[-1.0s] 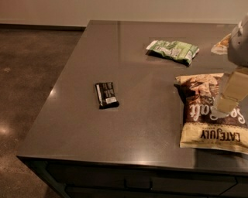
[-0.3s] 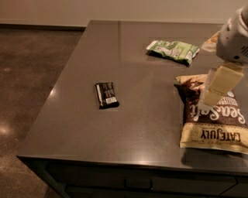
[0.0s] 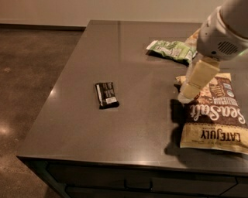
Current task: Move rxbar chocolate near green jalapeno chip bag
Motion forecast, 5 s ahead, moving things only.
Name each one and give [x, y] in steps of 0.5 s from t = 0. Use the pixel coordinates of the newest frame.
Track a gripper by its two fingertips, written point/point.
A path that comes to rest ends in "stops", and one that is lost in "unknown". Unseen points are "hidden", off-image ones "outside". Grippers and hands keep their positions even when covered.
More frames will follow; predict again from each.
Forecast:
black rxbar chocolate bar: [107, 95] [107, 95] [107, 95] [107, 95] [107, 95] [107, 95] [107, 95] [107, 95] [108, 94] [121, 84] [133, 72]
robot gripper with yellow fingers: [183, 100]/[186, 44] [151, 96]/[159, 46] [122, 97]/[134, 51] [108, 103]/[120, 62] [100, 109]/[111, 69] [100, 110]/[109, 75] [102, 108]/[108, 82] [103, 106]/[108, 84] [104, 104]/[108, 84] [116, 93]/[121, 74] [127, 81]/[133, 62]

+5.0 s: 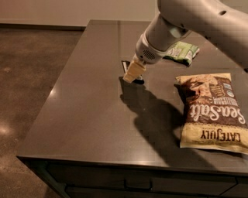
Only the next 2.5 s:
black rxbar chocolate bar: [133, 72] [141, 66] [146, 61] [150, 59] [153, 56] [156, 57]
robot gripper with yellow fingers: [127, 81]/[133, 62] [135, 73]/[141, 56] [140, 69]/[146, 52] [144, 66]/[150, 50] [148, 63]/[153, 48] [151, 64]/[156, 49]

